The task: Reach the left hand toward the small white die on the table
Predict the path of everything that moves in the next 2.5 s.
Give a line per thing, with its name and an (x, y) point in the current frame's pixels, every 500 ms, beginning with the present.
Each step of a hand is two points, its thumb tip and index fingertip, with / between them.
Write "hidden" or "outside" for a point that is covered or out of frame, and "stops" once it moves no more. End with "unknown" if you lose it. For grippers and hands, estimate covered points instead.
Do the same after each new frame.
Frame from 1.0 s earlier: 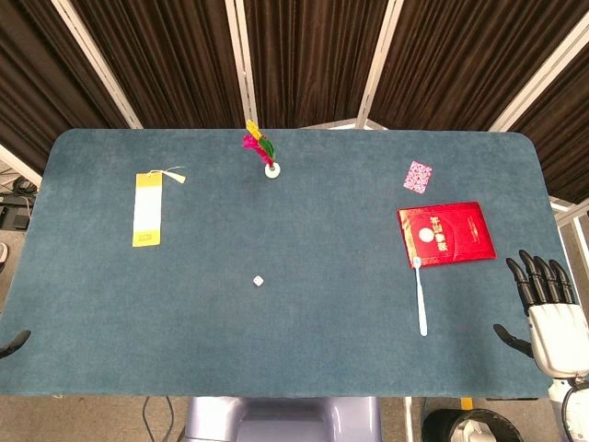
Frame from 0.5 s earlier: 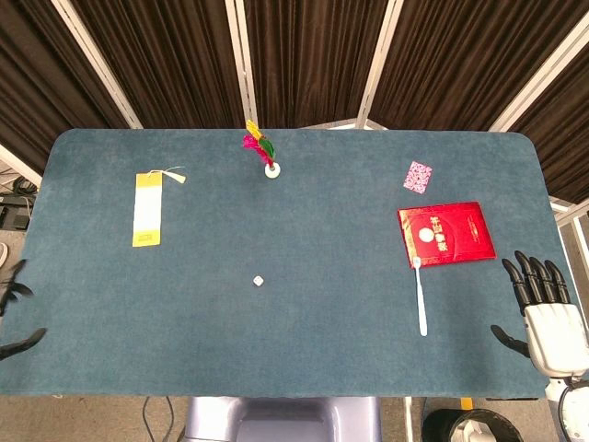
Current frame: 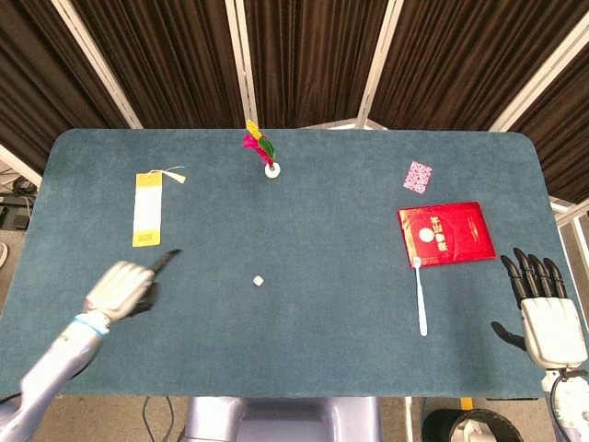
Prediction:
left robot hand: (155, 285)/(179, 250) (216, 294)/(242, 270) (232, 300)/(255, 278) (234, 300)/(257, 280) (215, 287)/(237, 265) (197, 262)/(219, 234)
right robot hand: (493, 323)/(503, 257) (500, 320)/(512, 253) (502, 319)/(514, 252) (502, 320)/(514, 252) (502, 320)/(513, 252) (498, 320)/(509, 253)

